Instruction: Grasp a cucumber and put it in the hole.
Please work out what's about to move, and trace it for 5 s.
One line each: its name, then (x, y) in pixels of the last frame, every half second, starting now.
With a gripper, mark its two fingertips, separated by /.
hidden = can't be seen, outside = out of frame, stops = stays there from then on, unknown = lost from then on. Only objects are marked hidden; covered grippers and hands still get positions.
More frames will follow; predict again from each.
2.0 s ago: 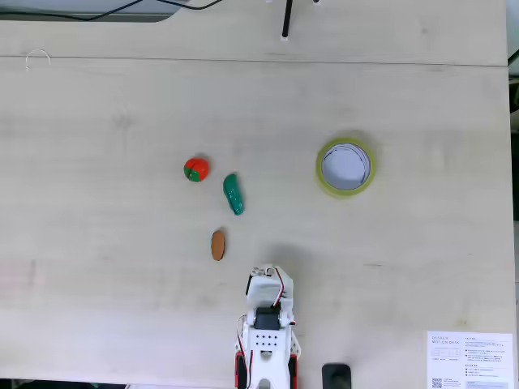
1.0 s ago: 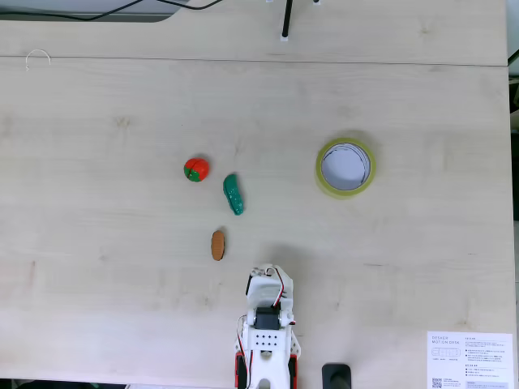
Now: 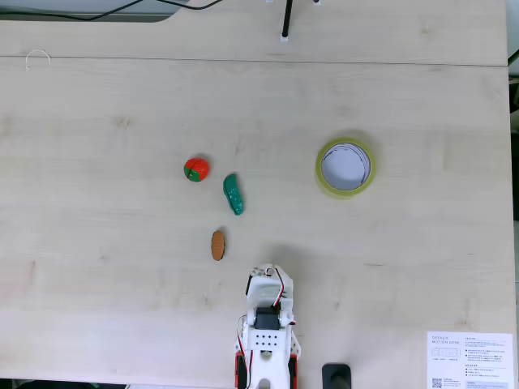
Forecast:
gripper: (277, 269)/(277, 269) (277, 269)/(277, 269) (277, 269)/(277, 269) (277, 269)/(277, 269) (277, 269)/(277, 269) (277, 269)/(277, 269) (279, 249)/(279, 249) (281, 224)/(279, 223) (267, 200)/(238, 202) (252, 192)/(213, 199) (247, 189)/(210, 198)

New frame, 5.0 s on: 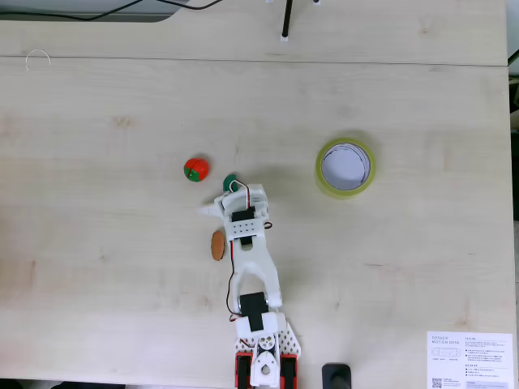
green toy cucumber: (234, 194) (234, 194) (234, 194) (238, 193) (242, 194) (281, 174) (343, 164) (345, 163) (342, 168) (332, 165) (330, 165)
yellow tape roll: (345, 167) (345, 167) (345, 167) (345, 167) (345, 167) (345, 167) (345, 167) (345, 167) (339, 164) (330, 161) (330, 161)
gripper: (247, 189)/(210, 198) (247, 187)/(217, 194) (246, 186)/(230, 189) (248, 195)/(240, 197) (250, 196)/(247, 197) (293, 173)/(291, 173) (350, 169)/(348, 168) (351, 170)/(349, 169) (353, 170)/(325, 158) (358, 162)/(318, 144) (349, 184)/(311, 167)

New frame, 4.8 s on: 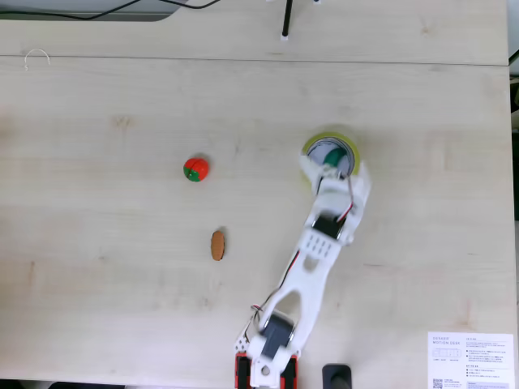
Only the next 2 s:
gripper: (356, 169)/(316, 151) (338, 206)/(303, 190) (310, 232)/(287, 224) (301, 252)/(300, 251) (296, 267)/(296, 267)

